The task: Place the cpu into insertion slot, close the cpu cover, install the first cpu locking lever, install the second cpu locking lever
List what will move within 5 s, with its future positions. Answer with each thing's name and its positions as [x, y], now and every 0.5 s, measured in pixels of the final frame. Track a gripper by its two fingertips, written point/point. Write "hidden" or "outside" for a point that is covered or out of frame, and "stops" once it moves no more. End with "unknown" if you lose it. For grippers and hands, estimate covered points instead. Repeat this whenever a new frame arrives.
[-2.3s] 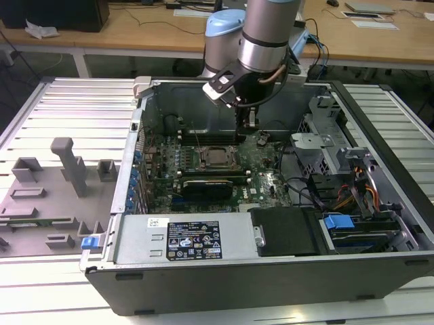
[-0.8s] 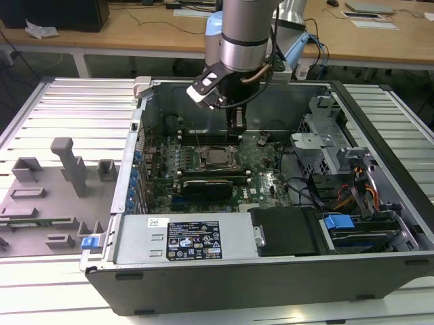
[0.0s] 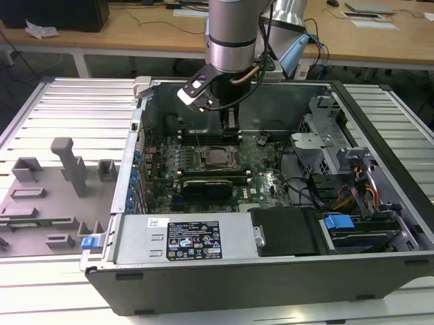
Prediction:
gripper: [228, 142]/[228, 142] [224, 143]/[224, 143] [220, 147]/[220, 146] stops

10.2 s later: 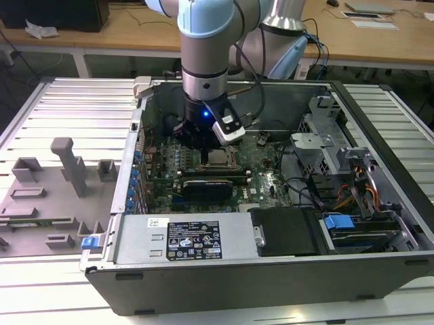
gripper: [205, 159]/[205, 159] [205, 160]/[204, 160] [206, 160]/[206, 160] [207, 160]/[207, 160] [207, 158]/[207, 158] [207, 157]/[207, 157] [207, 156]/[207, 156] [216, 156]/[215, 156] [218, 154]/[218, 154] [219, 147]/[218, 147] [219, 146]/[219, 146]

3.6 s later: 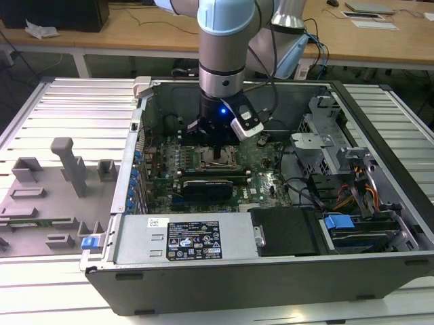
gripper: [217, 156]/[217, 156] [218, 151]/[218, 151] [219, 147]/[218, 147] [219, 146]/[219, 146] [219, 146]/[219, 146] [219, 146]/[219, 146] [212, 145]/[212, 145] [202, 144]/[202, 145] [195, 144]/[195, 144] [193, 142]/[193, 142] [190, 139]/[190, 139]

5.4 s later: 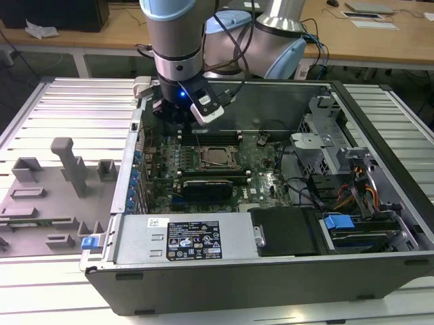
second metal CPU locking lever: [197, 135] [199, 135] [201, 135] [205, 136] [209, 138] [212, 139] stops
gripper: [189, 131]/[189, 131] [191, 131]/[191, 131] [198, 131]/[198, 131] [205, 132]/[205, 132] [207, 132]/[207, 132] [215, 133]/[215, 133] [216, 135]/[216, 135] stops

